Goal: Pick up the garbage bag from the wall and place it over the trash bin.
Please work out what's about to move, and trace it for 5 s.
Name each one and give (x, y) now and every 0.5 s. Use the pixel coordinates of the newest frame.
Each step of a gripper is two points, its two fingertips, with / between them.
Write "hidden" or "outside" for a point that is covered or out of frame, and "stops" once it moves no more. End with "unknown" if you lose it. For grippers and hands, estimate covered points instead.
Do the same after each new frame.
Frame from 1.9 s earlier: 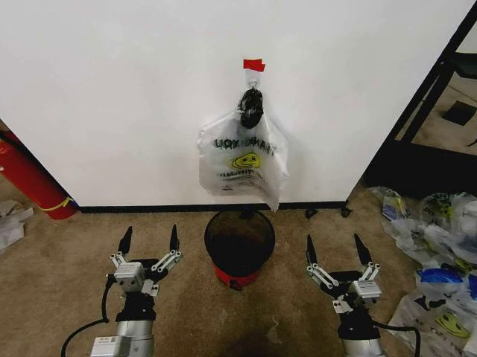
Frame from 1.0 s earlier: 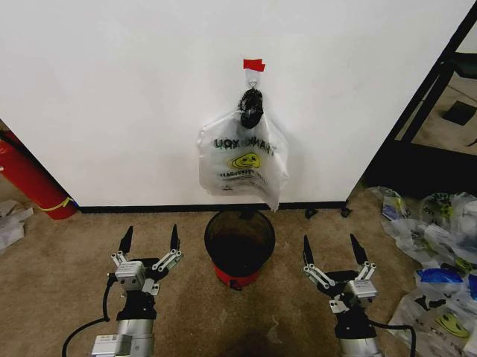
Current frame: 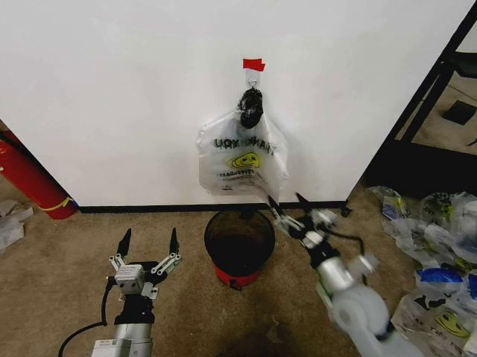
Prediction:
translucent garbage bag with blue handles: (244, 155) (244, 155) (244, 155) (244, 155) (244, 155) (244, 155) (244, 154) (244, 152) (247, 150) (253, 154) (255, 167)
robot's right gripper: (294, 194)/(272, 198) (260, 143)/(245, 137) (248, 129)/(233, 121) (252, 125)/(237, 117) (251, 121)/(241, 115) (254, 117)/(253, 116) (256, 122)/(256, 122) (256, 150)/(256, 150) (256, 173)/(256, 173) (255, 201)/(255, 201) (256, 227)/(256, 227)

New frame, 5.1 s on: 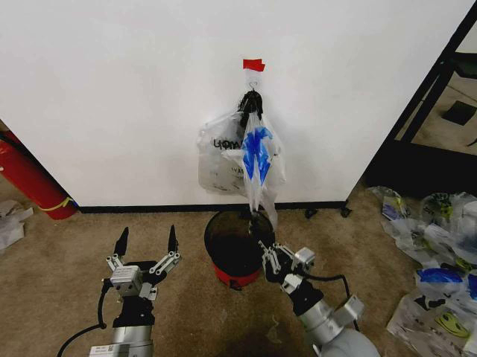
translucent garbage bag with blue handles: (255, 170) (252, 179) (250, 186) (257, 181) (251, 179) (251, 179) (253, 179) (251, 177) (250, 175) (248, 173) (246, 172)
robot's left gripper: (129, 229)/(171, 227) (129, 229)/(170, 226) (130, 229)/(171, 226) (164, 206)/(200, 208) (199, 182)/(233, 192) (223, 172)/(253, 187) (237, 177)/(263, 194) (242, 172)/(253, 179) (243, 171)/(243, 171) (229, 159)/(229, 159) (229, 165)/(229, 165)
robot's right gripper: (256, 231)/(256, 231) (253, 255)/(253, 255) (256, 273)/(256, 273) (268, 251)/(267, 251) (249, 242)/(249, 242) (249, 243)/(249, 243) (257, 243)/(257, 243) (259, 244)/(258, 244) (259, 244)/(259, 244) (297, 242)/(285, 246) (320, 201)/(293, 206)

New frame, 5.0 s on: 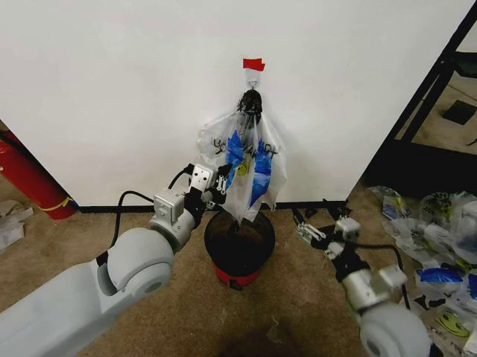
translucent garbage bag with blue handles: (246, 172) (248, 172) (249, 172) (250, 171) (251, 174) (250, 181) (253, 188) (256, 212) (264, 207) (263, 196) (248, 202)
robot's left gripper: (229, 165)/(229, 165) (235, 167)/(235, 167) (238, 168)/(239, 168) (238, 168)/(238, 168) (220, 176)/(220, 176) (215, 194)/(216, 195) (214, 212)/(215, 212) (215, 218)/(215, 218) (219, 200)/(220, 200) (216, 185)/(216, 185) (205, 178)/(205, 178)
robot's right gripper: (320, 201)/(293, 206) (284, 177)/(257, 187) (274, 174)/(256, 179) (271, 176)/(267, 177) (283, 184)/(283, 184) (288, 208)/(288, 208) (297, 211)/(297, 211) (306, 219)/(306, 219) (324, 182)/(324, 182) (319, 160)/(319, 160) (290, 154)/(289, 154)

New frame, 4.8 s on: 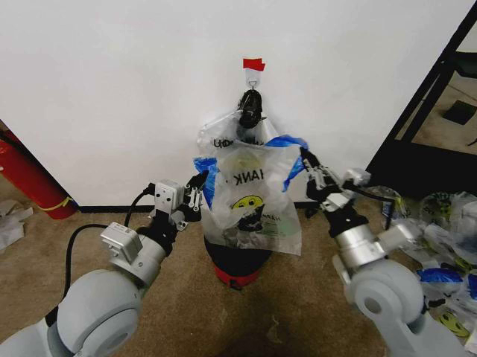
translucent garbage bag with blue handles: (252, 196) (243, 212) (242, 218) (242, 222) (241, 230) (240, 235) (242, 240) (244, 245) (246, 247) (243, 243) (239, 242)
robot's left gripper: (205, 173)/(205, 173) (201, 189)/(201, 189) (200, 211)/(200, 211) (205, 233)/(205, 233) (202, 243)/(202, 243) (199, 259)/(199, 259) (200, 267)/(200, 267) (202, 274)/(202, 274) (202, 267)/(202, 267) (197, 259)/(197, 259) (197, 259)/(197, 259)
robot's right gripper: (302, 150)/(302, 150) (283, 174)/(283, 174) (273, 201)/(273, 201) (286, 226)/(286, 226) (285, 237)/(285, 237) (287, 250)/(287, 250) (290, 253)/(289, 253) (292, 255)/(292, 255) (299, 251)/(298, 251) (289, 243)/(289, 243) (283, 239)/(283, 239)

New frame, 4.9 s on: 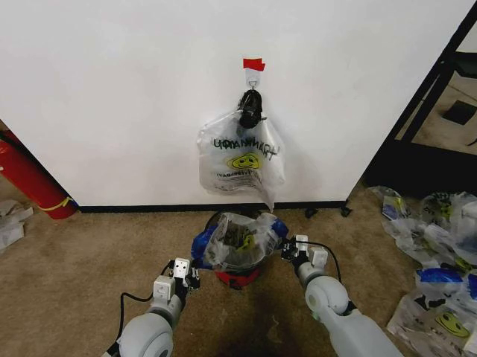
robot's left gripper: (197, 259)/(197, 260) (197, 261)/(199, 262) (185, 260)/(204, 264) (180, 244)/(212, 251) (186, 196)/(214, 204) (216, 199)/(237, 211) (213, 199)/(233, 211) (217, 190)/(237, 201) (220, 202)/(232, 210) (228, 210)/(230, 211) (230, 212)/(231, 212)
robot's right gripper: (283, 239)/(283, 239) (286, 242)/(284, 242) (300, 246)/(285, 248) (323, 240)/(296, 244) (322, 236)/(292, 244) (318, 249)/(288, 258) (323, 251)/(290, 263) (321, 253)/(288, 265) stops

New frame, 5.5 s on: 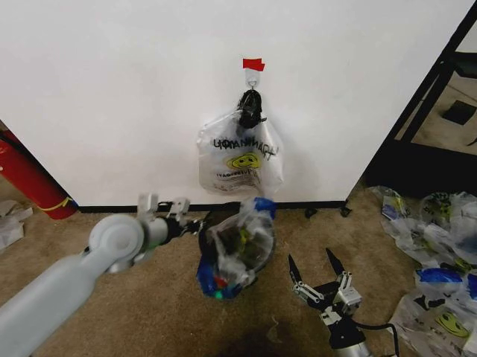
translucent garbage bag with blue handles: (238, 248) (241, 251) (238, 260) (243, 266) stops
red and black trash bin: (237, 245) (239, 248) (235, 255) (241, 261) stops
robot's left gripper: (206, 221)/(206, 221) (206, 231)/(207, 231) (202, 244)/(203, 244) (208, 250)/(210, 249) (192, 239)/(208, 236) (188, 230)/(219, 233) (193, 232)/(223, 237) (194, 235)/(223, 240) (194, 238)/(224, 242) (195, 241)/(224, 245) (198, 242)/(227, 246)
robot's right gripper: (325, 249)/(293, 257) (335, 241)/(302, 246) (336, 239)/(303, 244) (335, 240)/(302, 245) (336, 241)/(302, 245) (338, 248)/(304, 245) (314, 248)/(285, 246) (299, 251)/(271, 245) (289, 260)/(262, 253) (286, 264)/(260, 259) (277, 264)/(265, 261)

